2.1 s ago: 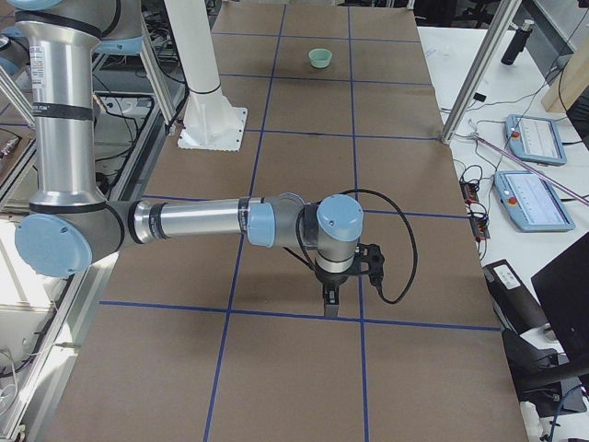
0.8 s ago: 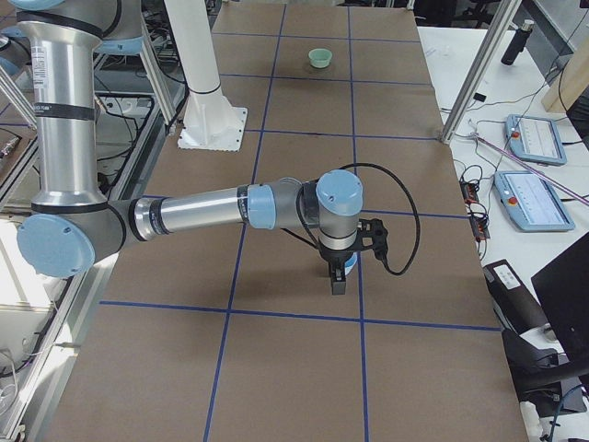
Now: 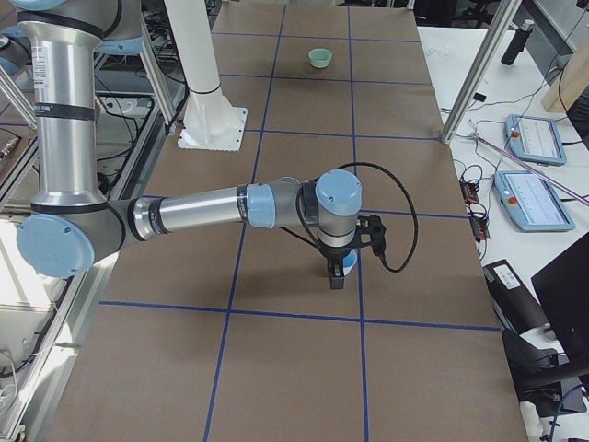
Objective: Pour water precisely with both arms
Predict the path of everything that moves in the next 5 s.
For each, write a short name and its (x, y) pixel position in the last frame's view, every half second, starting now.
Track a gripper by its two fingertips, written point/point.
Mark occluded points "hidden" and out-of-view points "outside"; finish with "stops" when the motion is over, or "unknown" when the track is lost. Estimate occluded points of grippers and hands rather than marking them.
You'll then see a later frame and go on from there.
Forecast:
pale green bowl: (320, 58) (320, 58) (320, 59) (320, 60) (320, 61) (325, 65) (333, 71) (340, 78) (334, 100) (329, 121) (326, 129)
robot's left gripper: outside/(333, 7) (327, 23)/(325, 31) (322, 40)/(319, 48) (323, 49)/(321, 57) (322, 57)/(321, 58) (323, 60)/(323, 61) (337, 66)/(337, 66) (338, 81)/(338, 81) (334, 107)/(334, 107) (328, 122)/(328, 122) (327, 121)/(327, 124)

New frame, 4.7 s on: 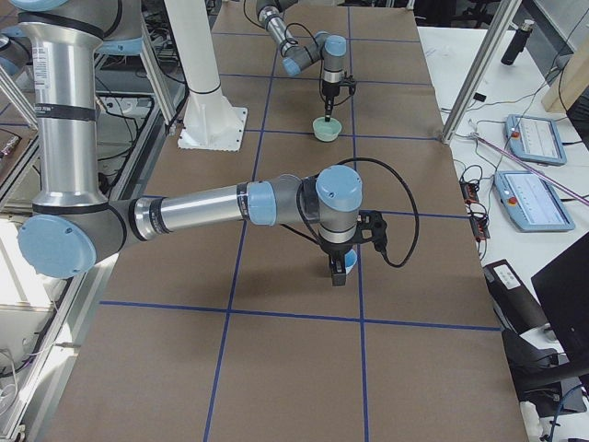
robot's left gripper: (327, 123)/(327, 124) (333, 113)/(332, 119) (346, 71)/(346, 79) (350, 24)/(346, 32) outside outside stops
robot's right gripper: (333, 248)/(337, 280) (333, 248)/(337, 280) (334, 246)/(338, 277) (333, 230)/(337, 261) (329, 207)/(329, 235) (327, 189)/(323, 213) (331, 187)/(321, 207) (332, 195)/(317, 210) (335, 219)/(319, 232) (342, 231)/(325, 244) (346, 241)/(327, 254)

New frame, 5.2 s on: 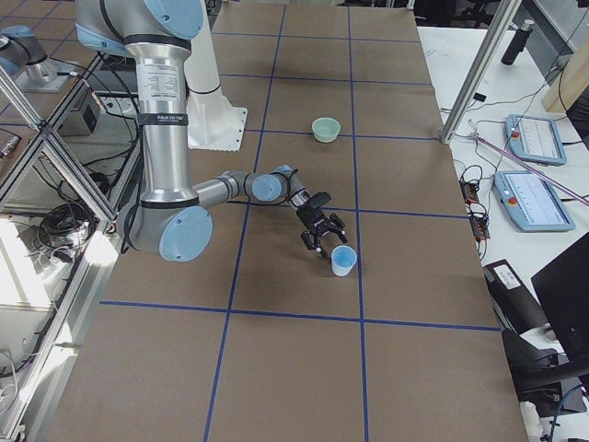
light blue cup: (343, 261) (343, 261) (343, 262) (344, 264) (344, 267) (346, 268) (349, 266) (354, 254) (359, 240) (361, 221) (358, 199)
robot's right gripper: (345, 246)/(327, 259) (345, 254)/(326, 266) (349, 260)/(329, 272) (351, 266)/(331, 278) (355, 269)/(335, 280) (356, 272)/(339, 282) (359, 272)/(343, 281) (366, 259)/(350, 269) (370, 241)/(358, 252) (369, 223)/(364, 237) (362, 194)/(363, 210)

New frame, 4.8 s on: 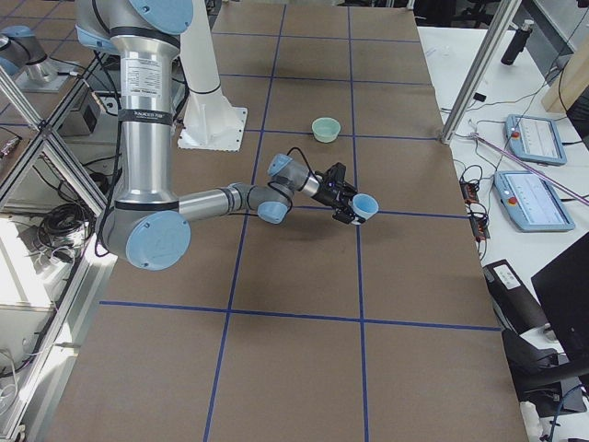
light blue cup: (363, 208) (349, 181) (336, 156) (331, 141) hidden hidden (322, 128) (321, 128) (320, 129) (319, 128) (320, 121)
robot's right gripper: (366, 205)/(364, 220) (351, 175)/(357, 190) (331, 154)/(343, 164) (321, 141)/(336, 148) (322, 131)/(337, 138) (321, 123)/(336, 129) (315, 123)/(330, 128) (313, 126)/(328, 131) (312, 127)/(327, 132) (311, 127)/(326, 131) (313, 120)/(328, 123)

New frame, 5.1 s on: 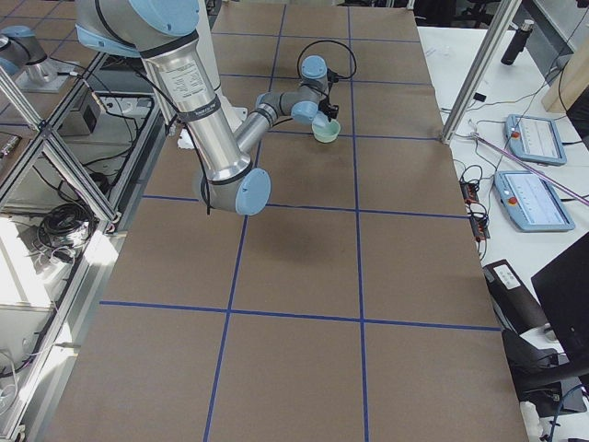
light blue cup: (320, 120) (331, 126) (342, 132) (349, 144) (352, 161) (351, 183) (349, 206) (344, 218) (339, 223) (334, 228) (331, 231)
robot's right gripper: (314, 117)/(329, 121) (320, 113)/(333, 119) (335, 121)/(345, 131) (346, 143)/(350, 156) (355, 162)/(354, 176) (364, 181)/(357, 193) (360, 207)/(350, 218) (349, 222)/(339, 233) (344, 229)/(334, 239) (339, 231)/(330, 242) (339, 233)/(329, 244)

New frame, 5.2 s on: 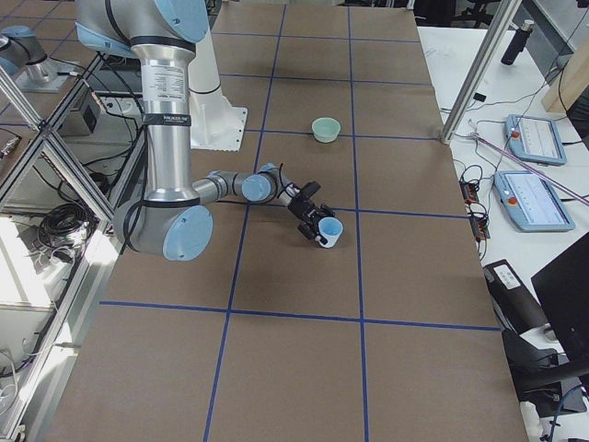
robot's left gripper: outside outside outside outside outside outside outside outside outside (350, 6)/(349, 12) (341, 55)/(342, 64)
robot's right gripper: (339, 232)/(327, 244) (340, 230)/(326, 245) (341, 225)/(328, 240) (343, 224)/(329, 239) (352, 213)/(339, 228) (366, 202)/(354, 215) (376, 199)/(371, 213) (382, 210)/(385, 229) (380, 246)/(394, 272) (361, 282)/(378, 313) (353, 283)/(366, 316)

